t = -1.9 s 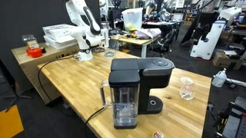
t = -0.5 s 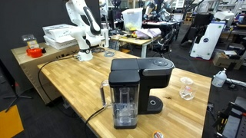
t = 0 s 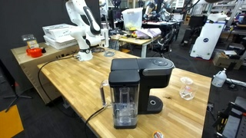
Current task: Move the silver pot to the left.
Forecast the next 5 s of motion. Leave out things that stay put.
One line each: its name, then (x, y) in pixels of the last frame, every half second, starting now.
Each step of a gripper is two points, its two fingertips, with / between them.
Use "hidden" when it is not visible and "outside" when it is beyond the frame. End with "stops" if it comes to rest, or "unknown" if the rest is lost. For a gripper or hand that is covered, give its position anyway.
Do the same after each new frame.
gripper: (192, 44)/(186, 47) (192, 44)/(186, 46) (186, 41)/(179, 44) (175, 46)/(168, 49) (170, 49)/(163, 51) (170, 48)/(163, 51) (168, 52)/(161, 54) (164, 57)/(157, 59) (164, 61)/(157, 63) stops

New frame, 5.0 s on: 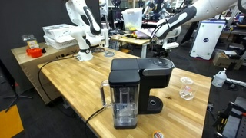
gripper: (164, 62)/(157, 64) (163, 65)/(157, 67) (163, 70)/(156, 72) (165, 70)/(159, 73) (164, 73)/(161, 74) (163, 73)/(162, 73) (161, 73)/(161, 73) (158, 73)/(158, 73) (155, 71)/(155, 71) stops

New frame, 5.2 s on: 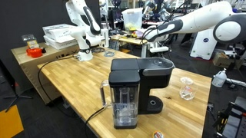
gripper: (155, 70)/(155, 70) (158, 69)/(157, 69) (159, 69)/(159, 69) (159, 70)/(158, 70) (156, 70)/(155, 70) (156, 72)/(156, 72) (156, 72)/(156, 72) (153, 77)/(153, 76) (146, 85)/(146, 85) (152, 92)/(152, 92) (158, 93)/(153, 91)

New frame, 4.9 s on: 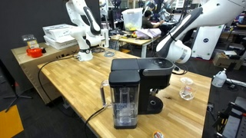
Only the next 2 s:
gripper: (157, 93)/(154, 91) (158, 93)/(153, 90) (160, 84)/(150, 78) (159, 79)/(149, 72) (165, 76)/(153, 69)

